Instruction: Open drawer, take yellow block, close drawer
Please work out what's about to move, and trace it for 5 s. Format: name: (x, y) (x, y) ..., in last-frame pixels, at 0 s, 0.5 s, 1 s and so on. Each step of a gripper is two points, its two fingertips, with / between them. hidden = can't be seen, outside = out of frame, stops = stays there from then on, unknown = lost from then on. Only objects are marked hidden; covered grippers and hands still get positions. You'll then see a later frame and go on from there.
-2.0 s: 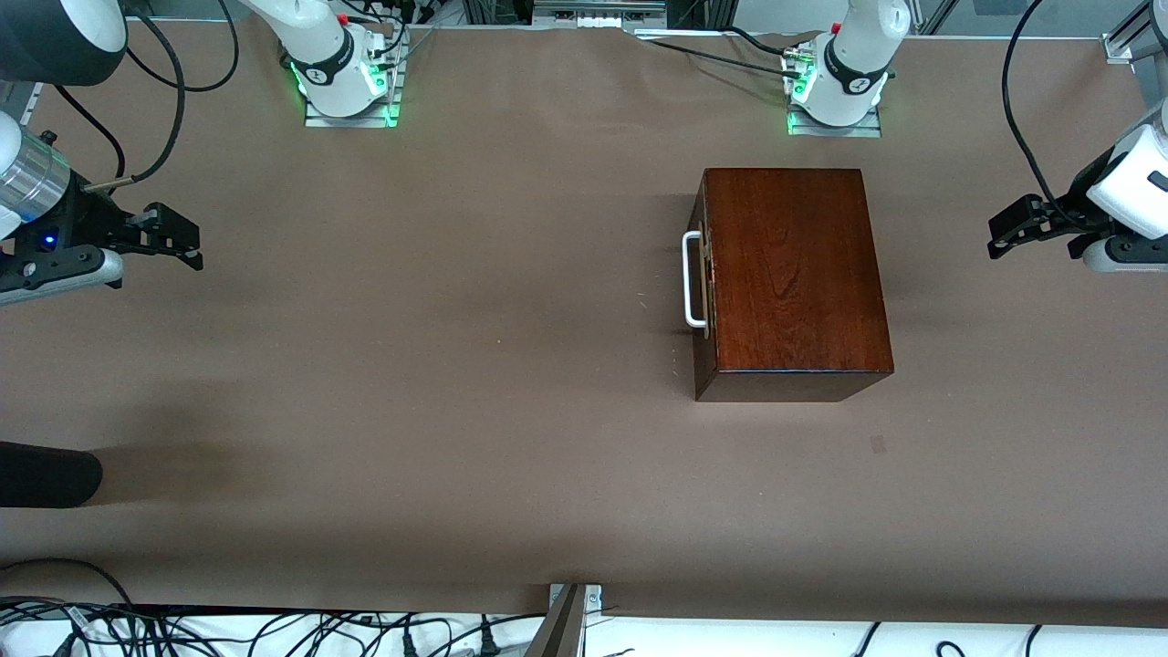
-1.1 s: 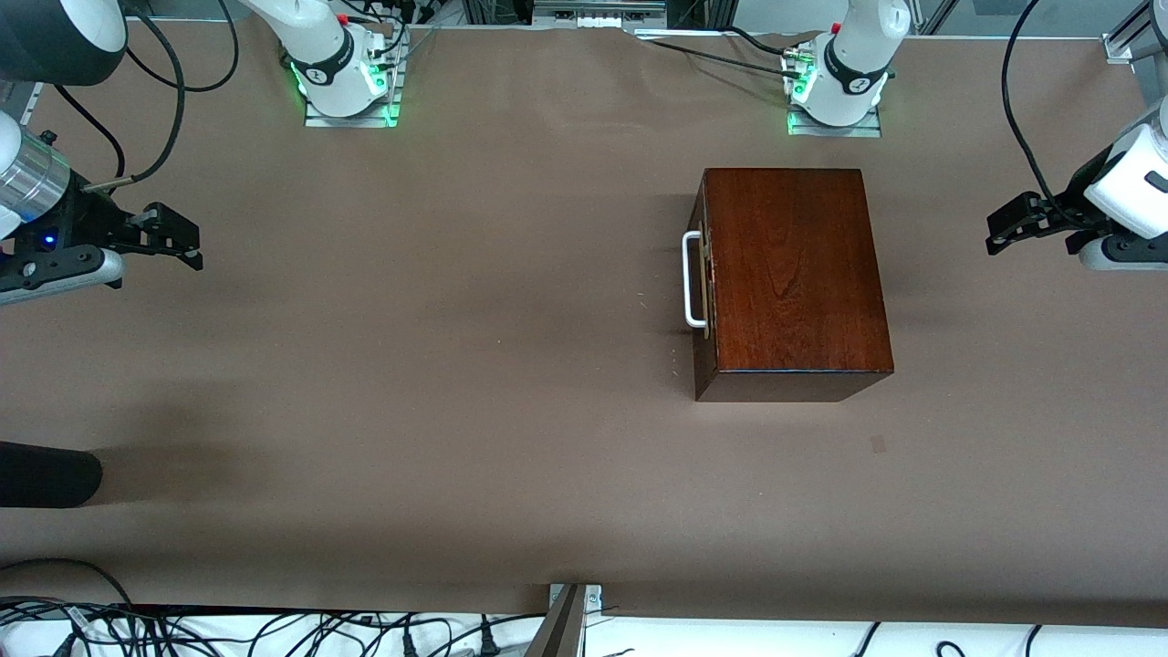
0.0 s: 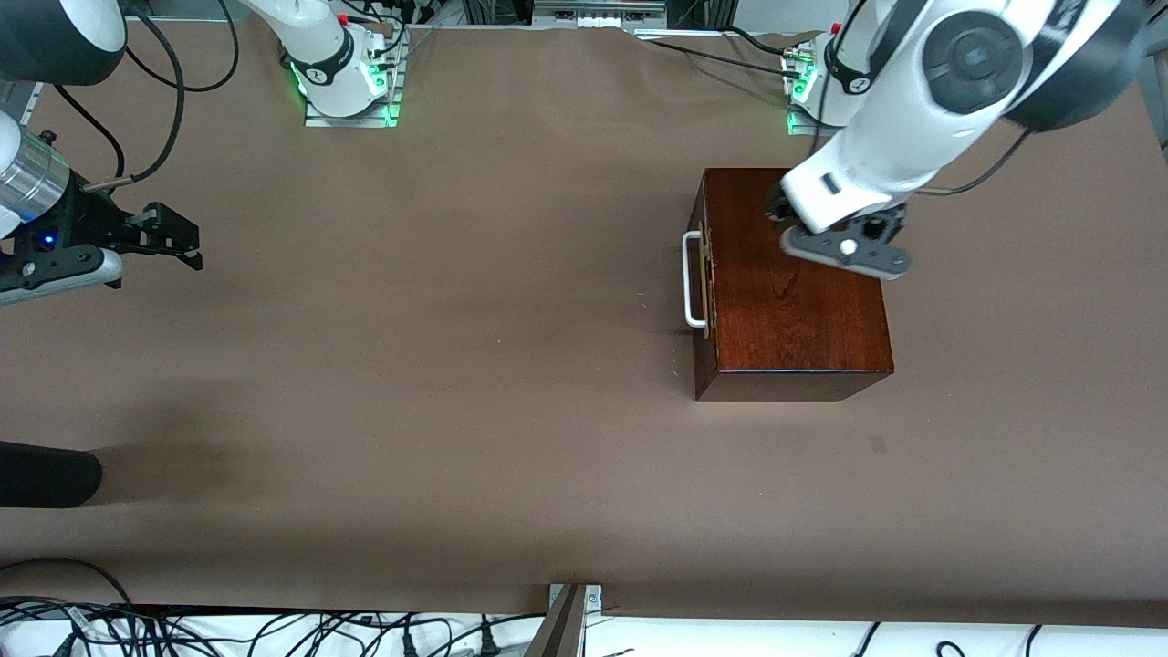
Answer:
wooden drawer with white handle: (777, 279) (777, 279) (777, 279) (777, 279) (777, 279) (777, 279) (775, 279) (772, 279) (756, 279) (736, 279) (721, 279)
yellow block: hidden hidden hidden hidden hidden hidden hidden hidden (710, 263) (692, 263) (677, 262)
robot's left gripper: (782, 222)/(848, 239) (659, 256)/(719, 261) (646, 258)/(699, 263) (646, 265)/(698, 270) (640, 269)/(690, 272) (642, 272)/(691, 275) (638, 273)/(687, 275) (635, 274)/(684, 275) (616, 275)/(666, 276) (597, 275)/(646, 275) (581, 272)/(631, 273)

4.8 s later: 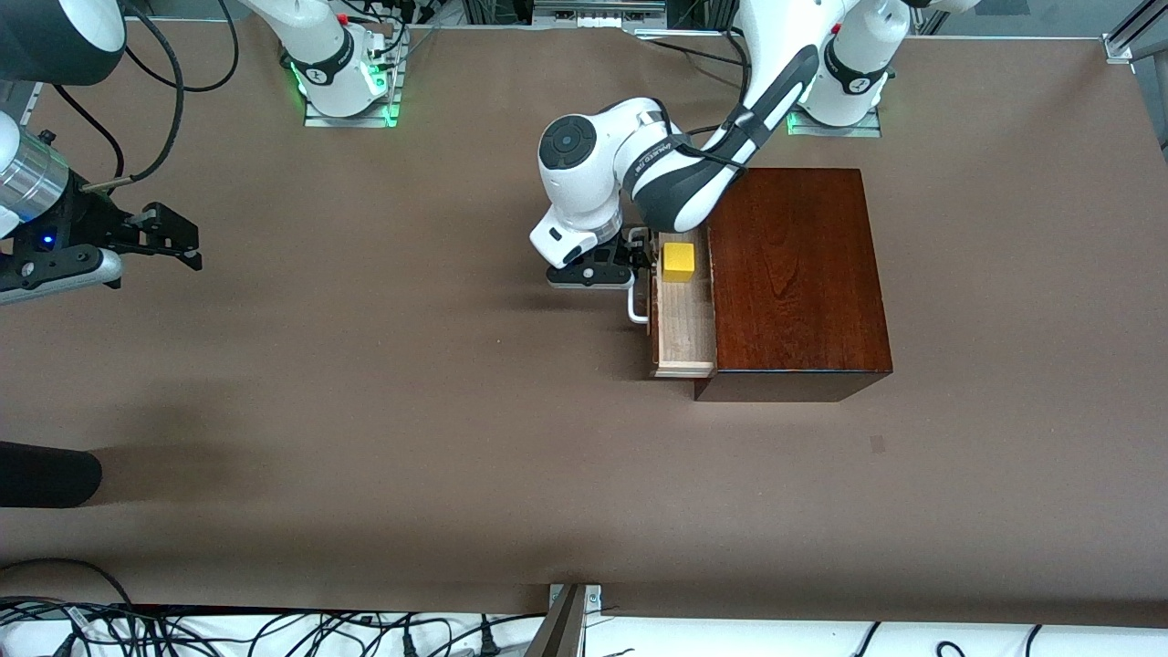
robot's left gripper: (584, 273)/(633, 273) (582, 270)/(632, 270) (594, 257)/(646, 257) (693, 280)/(758, 289) (853, 305)/(928, 311) (955, 308)/(1028, 305) (977, 288)/(1051, 282) (980, 247)/(1055, 247) stops
robot's right gripper: (122, 280)/(195, 264) (116, 280)/(189, 264) (110, 280)/(184, 265) (140, 287)/(211, 269) (283, 277)/(343, 240) (466, 232)/(507, 182) (598, 233)/(611, 179) (656, 248)/(656, 198) (669, 274)/(666, 226) (672, 282)/(669, 235) (676, 279)/(676, 232)

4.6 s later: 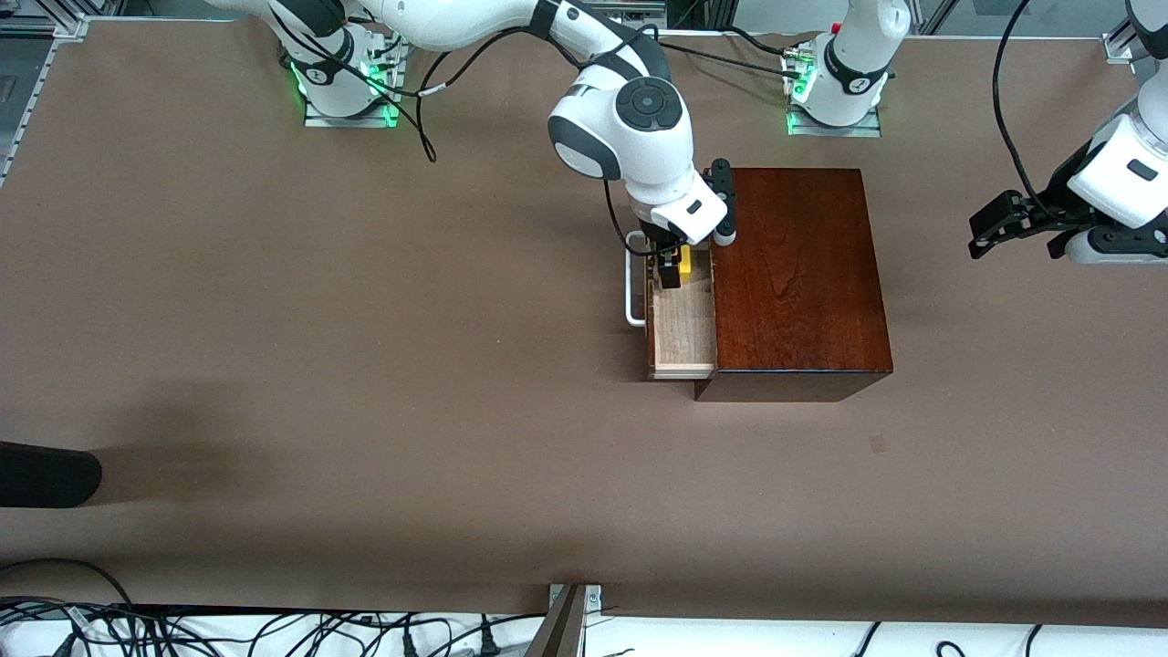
yellow block: (675, 263) (675, 263) (675, 263) (675, 263) (572, 268) (450, 279) (360, 303) (334, 315) (347, 321) stops
robot's left gripper: (974, 250)/(1048, 250) (975, 250)/(1049, 251) (975, 250)/(1049, 251) (974, 249)/(1048, 249) (967, 238)/(1040, 239) (893, 194)/(963, 209) (765, 185)/(815, 226) (625, 181)/(661, 229) (584, 213)/(602, 266) (591, 251)/(590, 300) (625, 255)/(621, 302)
robot's right gripper: (672, 282)/(671, 234) (676, 279)/(676, 232) (676, 277)/(676, 250) (676, 279)/(678, 251) (610, 260)/(620, 226) (429, 292)/(455, 258) (303, 303)/(336, 284) (317, 324)/(347, 317) (342, 327)/(369, 323) (331, 328)/(357, 326) (304, 334)/(348, 328)

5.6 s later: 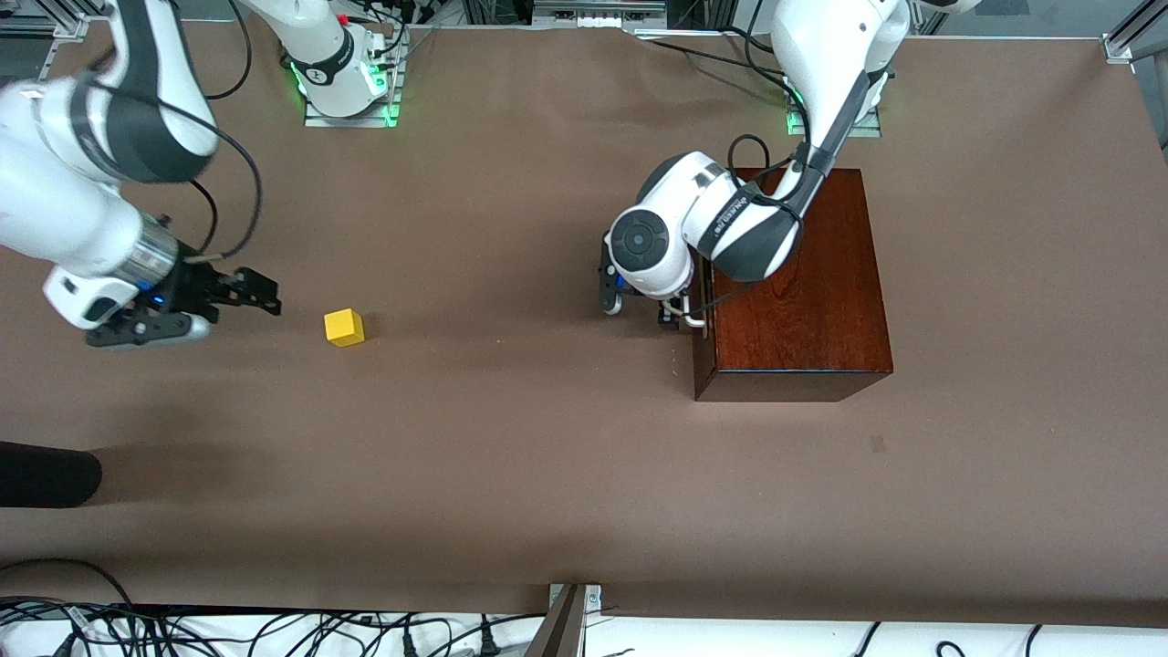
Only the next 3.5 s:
robot's left gripper: (677, 264)/(675, 314) (677, 264)/(673, 315) (657, 247)/(665, 304) (810, 244)/(839, 307) (908, 247)/(955, 308) (946, 218)/(1025, 249) (989, 213)/(1068, 215) (992, 232)/(1066, 231)
robot's right gripper: (218, 316)/(275, 308) (138, 269)/(205, 259) (129, 255)/(201, 245) (137, 264)/(209, 254) (133, 268)/(206, 259) (135, 272)/(206, 263) (134, 275)/(206, 267) (128, 282)/(200, 275)

